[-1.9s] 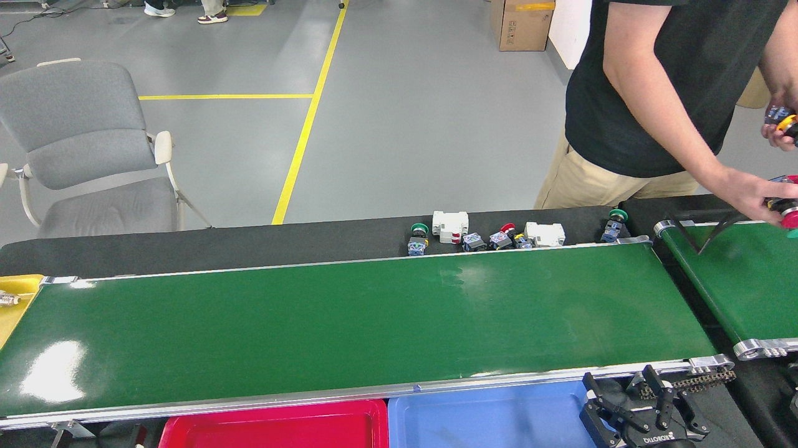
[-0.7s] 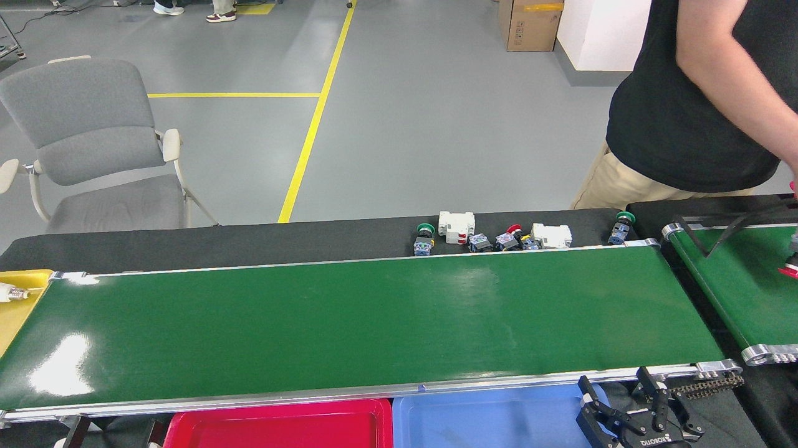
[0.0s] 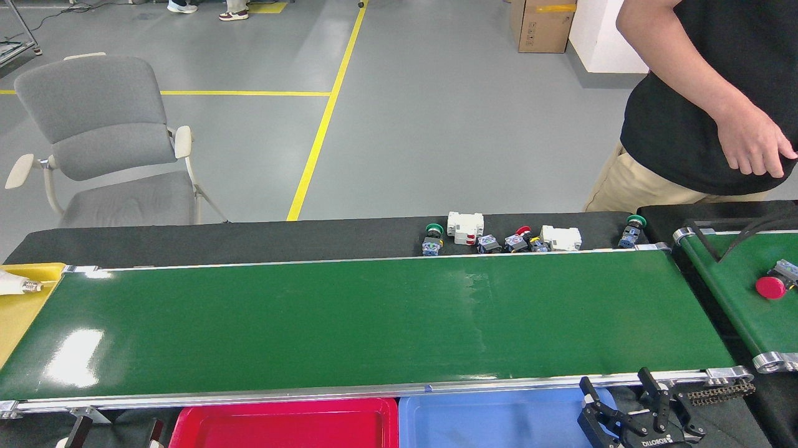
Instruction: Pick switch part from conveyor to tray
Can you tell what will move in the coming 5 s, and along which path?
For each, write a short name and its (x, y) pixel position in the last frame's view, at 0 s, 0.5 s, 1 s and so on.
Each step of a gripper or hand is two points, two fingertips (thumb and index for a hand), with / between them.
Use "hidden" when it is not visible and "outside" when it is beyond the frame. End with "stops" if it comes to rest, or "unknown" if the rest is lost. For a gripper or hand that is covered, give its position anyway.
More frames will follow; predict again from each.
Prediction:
red push-button switch: (777, 280) (739, 281) (693, 286) (663, 293) (639, 297) (613, 298) (586, 299) (560, 300) (533, 300) (511, 303) (491, 305)
green push-button switch: hidden (781, 290) (738, 294) (700, 307) (670, 316) (642, 317) (613, 318) (585, 316) (559, 315) (536, 318) (516, 320)
red push-button switch: hidden hidden (771, 317) (746, 323) (712, 331) (685, 335) (656, 331) (628, 322) (553, 314) (391, 381) hidden
red push-button switch with yellow band: hidden hidden (796, 270) (781, 271) (748, 272) (710, 274) (673, 281) (642, 287) (615, 288) (595, 292) (577, 295)
yellow push-button switch: hidden hidden hidden (797, 274) (783, 277) (764, 288) (725, 307) (679, 318) (648, 320) (624, 324) (605, 329)
green push-button switch: hidden hidden hidden hidden hidden (796, 274) (783, 277) (756, 279) (719, 283) (692, 297) (675, 301)
white circuit breaker with red lever: (561, 238) (561, 238) (559, 238) (559, 238) (559, 238) (682, 194) hidden hidden (796, 279) (788, 288) (766, 297)
green push-button switch: (632, 230) (632, 230) (630, 230) (630, 230) (629, 230) (629, 230) (632, 231) (633, 231) (633, 231) (655, 226) (744, 186)
red push-button switch: (486, 244) (486, 244) (485, 243) (485, 243) (485, 243) (486, 243) (487, 243) (488, 244) (492, 243) (541, 244) (590, 238)
red push-button switch: (517, 239) (517, 239) (516, 239) (515, 239) (514, 239) (514, 239) (516, 240) (517, 240) (515, 241) (551, 242) (601, 233)
red push-button switch with yellow band: (535, 241) (535, 241) (534, 241) (534, 241) (533, 241) (532, 241) (534, 240) (535, 240) (533, 241) (564, 242) (612, 234)
hand on the left: (796, 156)/(779, 175) (797, 152)/(791, 175) outside (646, 184)/(636, 190) (610, 216)/(581, 216) (698, 195)/(667, 199) (705, 163)/(690, 175) (585, 201)/(563, 210) (541, 237)/(498, 245) (571, 239)/(520, 251) (619, 232)/(581, 244)
hand on the right: outside outside outside (769, 178)/(766, 185) (764, 178)/(761, 188) (770, 158)/(773, 182) outside (731, 163)/(731, 179) (674, 184)/(685, 211) (650, 217)/(651, 240) (739, 178)/(734, 205)
robot's left gripper: (94, 420)/(160, 423) (93, 418)/(158, 420) (92, 417)/(157, 419) (91, 417)/(157, 419) (94, 422)/(159, 424) (98, 423)/(162, 425) (98, 423)/(162, 425) (100, 422)/(163, 424) (100, 422)/(163, 424) (106, 414)/(169, 417) (126, 415)/(186, 420)
robot's right gripper: (641, 372)/(587, 380) (643, 377)/(589, 384) (643, 374)/(589, 381) (662, 364)/(607, 367) (691, 363)/(635, 360) (701, 348)/(645, 344) (672, 330)/(620, 329) (623, 316)/(617, 317) (582, 295)/(581, 296) (376, 380)/(349, 435) (415, 366)/(377, 406)

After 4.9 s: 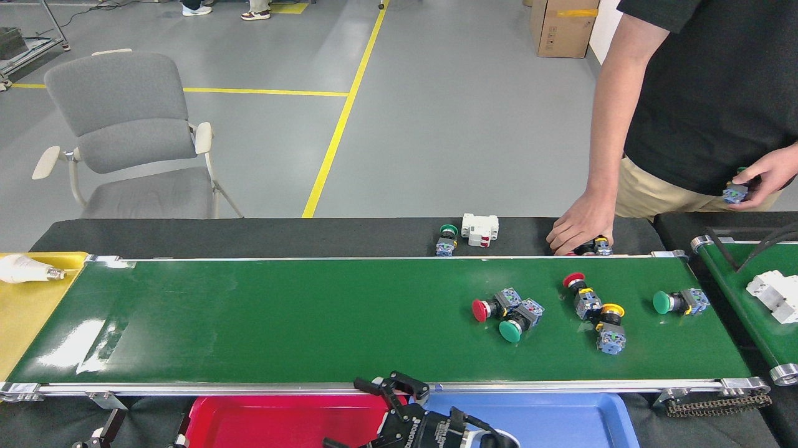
red push-button switch: (496, 305) (468, 305) (440, 305) (411, 304) (378, 302) (353, 301) (334, 300) (311, 300) (259, 308) (232, 308) (221, 304)
green push-button switch: (521, 320) (492, 320) (463, 320) (434, 319) (399, 320) (361, 358) hidden hidden hidden hidden hidden
red push-button switch with yellow band: (582, 295) (555, 296) (527, 296) (497, 295) (463, 294) (436, 294) (419, 295) (396, 296) (345, 300) (317, 300) (289, 301)
yellow push-button switch: (611, 329) (581, 329) (552, 328) (524, 327) (508, 324) (479, 328) (364, 412) hidden hidden hidden hidden
green push-button switch: (681, 301) (653, 302) (626, 302) (596, 301) (561, 298) (533, 299) (515, 302) (492, 304) (441, 301) (413, 302) (386, 303)
white circuit breaker with red lever: (776, 295) (728, 304) (685, 311) (654, 311) (617, 308) (590, 308) (572, 312) (548, 315) (495, 309) (461, 309) (458, 309)
white circuit breaker: (480, 230) (479, 230) (479, 230) (478, 230) (471, 228) (479, 229) (622, 195) hidden hidden hidden hidden
green push-button switch: (446, 240) (446, 240) (445, 240) (444, 240) (438, 239) (452, 238) (590, 221) hidden hidden (793, 306) (778, 309)
green push-button switch: (738, 188) (766, 177) (787, 168) hidden hidden hidden hidden hidden (739, 271) (686, 281) (636, 287)
red push-button switch: (576, 246) (647, 201) (702, 167) hidden (779, 284) (767, 287) (712, 319) (670, 331) (614, 320) (584, 319) (556, 320)
red push-button switch: (589, 244) (652, 188) (701, 146) hidden (794, 281) (782, 284) (754, 295) (708, 315) (647, 301) (617, 301) (590, 302)
red push-button switch with yellow band: (601, 244) (657, 191) (701, 151) hidden hidden (788, 281) (778, 293) (748, 300) (673, 299) (643, 300) (617, 301)
hand on the left: (610, 244)/(562, 254) (658, 185)/(658, 204) (718, 164)/(744, 188) (797, 232)/(790, 251) (622, 204)/(586, 209) (502, 227)/(466, 229) (636, 198)/(617, 216) (796, 168)/(794, 182) (767, 198)/(781, 225) (662, 150)/(663, 166) (619, 99)/(611, 108)
hand on the right: (734, 180)/(729, 207) (759, 168)/(755, 196) (778, 159)/(774, 188) outside (714, 171)/(717, 188) (705, 172)/(705, 187) (714, 161)/(706, 180) outside outside outside outside
robot's left gripper: (125, 414)/(186, 419) (196, 381)/(249, 403) (371, 358)/(417, 396) (378, 326)/(420, 355) (382, 318)/(408, 332) (369, 326)/(376, 331) (295, 393)/(331, 440) (175, 379)/(228, 393) (189, 329)/(237, 345) (195, 311)/(238, 320) (201, 307)/(232, 311)
robot's right gripper: (367, 379)/(337, 432) (615, 383)/(559, 382) (589, 340)/(535, 339) (527, 325)/(520, 325) (505, 323)/(503, 324) (484, 321)/(482, 322) (378, 391)/outside (451, 354)/(409, 389) (573, 366)/(518, 371) (476, 309)/(428, 322) (431, 307)/(430, 307)

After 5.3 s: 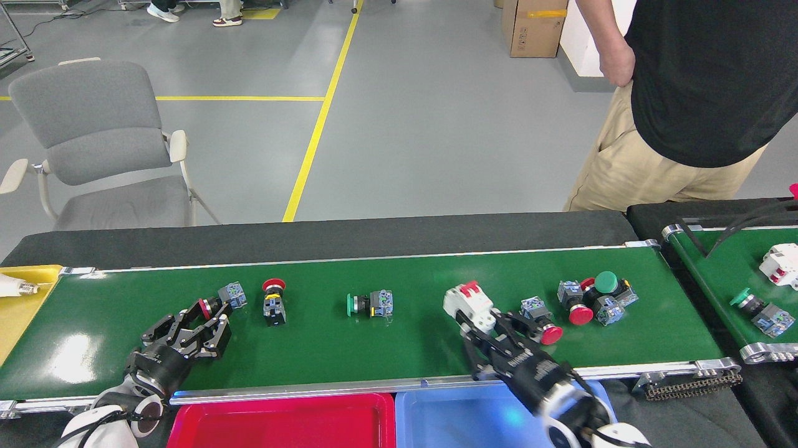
red push-button switch: (222, 300) (257, 354) (287, 441) (289, 442) (286, 441) (282, 441) (282, 442) (286, 440) (294, 447) stops
red push-button switch with yellow band: (274, 301) (257, 304) (237, 302) (212, 302) (181, 304) (149, 306) (168, 303) (248, 407) (303, 420) stops
green push-button switch: (370, 304) (350, 305) (328, 306) (303, 306) (272, 307) (240, 308) (227, 304) (204, 306) (176, 305) (157, 302) (128, 304)
white circuit breaker with red lever: (471, 309) (594, 399) (568, 432) (575, 432) (569, 430) (563, 427) (574, 432) (575, 433) stops
white circuit breaker: (784, 266) (769, 273) (753, 281) (732, 286) (695, 293) (663, 295) (653, 303) (633, 305) (607, 306) (585, 308) (554, 307)
green push-button switch: (762, 312) (706, 339) (677, 356) (650, 358) (615, 356) (579, 354) (563, 361) (539, 363) (509, 364) (485, 364) (442, 374)
green push-button switch: (615, 289) (599, 293) (579, 296) (555, 297) (521, 297) (488, 296) (474, 298) (451, 301) (423, 301) (401, 301) (370, 301)
red push-button switch: (541, 321) (522, 324) (500, 327) (474, 329) (440, 330) (404, 334) (323, 413) (336, 425) (345, 424) stops
red push-button switch: (575, 302) (557, 307) (538, 310) (512, 311) (479, 306) (443, 303) (427, 304) (405, 306) (378, 307) (356, 306) (326, 306)
red push-button switch with yellow band: (602, 301) (585, 306) (565, 310) (539, 311) (506, 310) (472, 309) (457, 312) (435, 314) (407, 316) (384, 315) (353, 315)
hand on the left: (631, 75)/(622, 85) (662, 54)/(650, 63) (682, 102)/(667, 110) (626, 136)/(613, 136) (618, 117)/(606, 125) (601, 140)/(592, 147) outside outside outside outside outside
robot's left gripper: (214, 307)/(221, 308) (236, 357)/(261, 376) (217, 395)/(261, 420) (87, 409)/(147, 406) (154, 324)/(206, 326) (138, 316)/(176, 311) (157, 305)/(161, 304) (230, 413)/(272, 446) (147, 388)/(202, 399) (161, 389)/(216, 400) (255, 320)/(302, 336)
robot's right gripper: (466, 307)/(465, 307) (620, 382)/(584, 408) (604, 355)/(556, 365) (502, 343)/(453, 363) (440, 313)/(432, 316) (408, 319)/(405, 321) (333, 369)/(296, 423) (533, 378)/(480, 393) (582, 387)/(525, 396) (499, 351)/(459, 362) (453, 356)/(449, 357)

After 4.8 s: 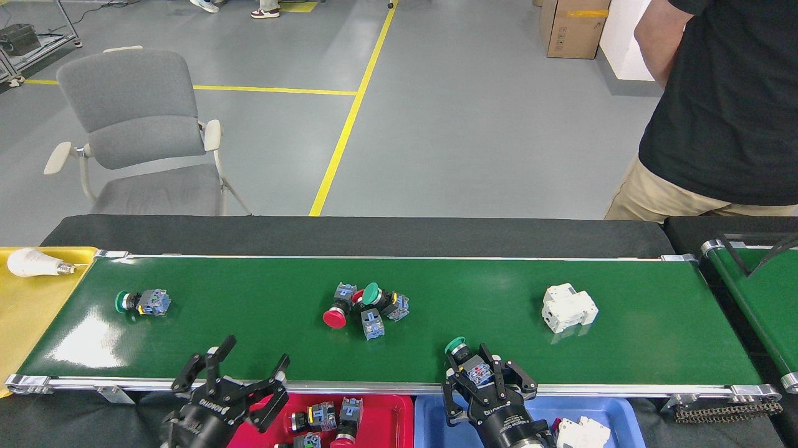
red push-button switch with yellow band: (311, 418) (306, 420) (301, 421) (301, 422) (304, 421) (305, 421) (299, 424) stops
green push-button switch: (142, 302) (109, 306) (72, 312) (43, 315) (24, 321) (16, 327) (8, 335) (1, 344) (0, 347) (1, 343) (4, 339)
white circuit breaker with red lever: (582, 436) (576, 434) (570, 431) (569, 431) (573, 433) (573, 434) (565, 430) (557, 426) (554, 424) (557, 426) (562, 427)
white circuit breaker: (569, 307) (534, 306) (499, 303) (471, 304) (447, 306) (420, 307) (385, 308) (350, 310) (318, 312) (294, 314) (268, 314)
green push-button switch: (470, 362) (419, 385) hidden hidden hidden hidden hidden hidden hidden hidden hidden
green push-button switch: (385, 300) (354, 301) (335, 298) (335, 300) (328, 301) (301, 302) (265, 305) (229, 308) (211, 305) (223, 295) (197, 296)
red push-button switch: (348, 423) (343, 423) (337, 425) (336, 426) (340, 426) (341, 426) (334, 428) stops
red push-button switch: (340, 305) (306, 307) (273, 309) (276, 341) (280, 409) (274, 442) (269, 444) (263, 445) (261, 445) (263, 445) (270, 444)
red push-button switch with yellow band: (368, 315) (335, 314) (309, 310) (298, 309) (285, 310) (258, 311) (222, 316) (184, 320) (166, 318) (185, 325) hidden
robot's left gripper: (240, 338)/(289, 357) (260, 320)/(306, 334) (261, 314)/(298, 323) (282, 333)/(286, 335) (254, 425)/outside (125, 419)/(183, 425) (139, 375)/(198, 378) (155, 338)/(208, 338) (160, 315)/(179, 313) (195, 339)/(203, 341) (181, 410)/(228, 432)
robot's right gripper: (470, 351)/(465, 352) (404, 383)/(365, 428) (392, 373)/(352, 420) (618, 383)/(561, 384) (635, 379)/(576, 377) (629, 379)/(570, 378) (626, 369)/(567, 370) (619, 357)/(561, 358) (602, 356)/(545, 360) (593, 362)/(537, 367) (593, 361)/(537, 367)

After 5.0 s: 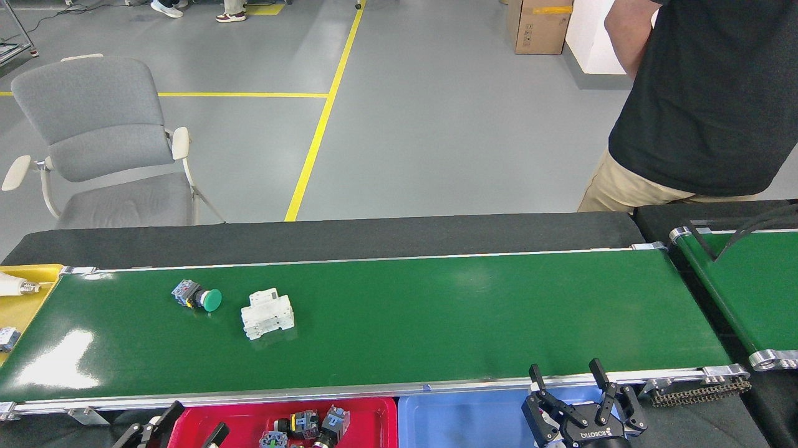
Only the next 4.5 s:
white circuit breaker with red lever: (562, 427) (562, 427) (560, 426) (554, 424) (552, 423) stops
white circuit breaker: (267, 314) (241, 314) (211, 317) (173, 323) (147, 323) (145, 314) (143, 303) (213, 332) (390, 415) (434, 431)
green push-button switch: (196, 296) (171, 297) (141, 300) (105, 307) (72, 310) (46, 311) hidden hidden hidden hidden
robot's left gripper: (179, 410)/(225, 431) (69, 422)/(133, 417) (115, 365)/(174, 364) (123, 345)/(176, 341) (110, 342)/(162, 335) (129, 328)/(180, 318) (118, 321)/(161, 306) (171, 297)/(181, 296) (409, 424)/(427, 445) (395, 404)/(441, 441)
robot's right gripper: (593, 361)/(537, 367) (593, 361)/(537, 366) (592, 361)/(536, 367) (588, 361)/(532, 368) (588, 362)/(533, 369) (578, 363)/(523, 372) (573, 361)/(518, 371) (567, 362)/(513, 373) (586, 359)/(530, 366) (619, 357)/(560, 365)

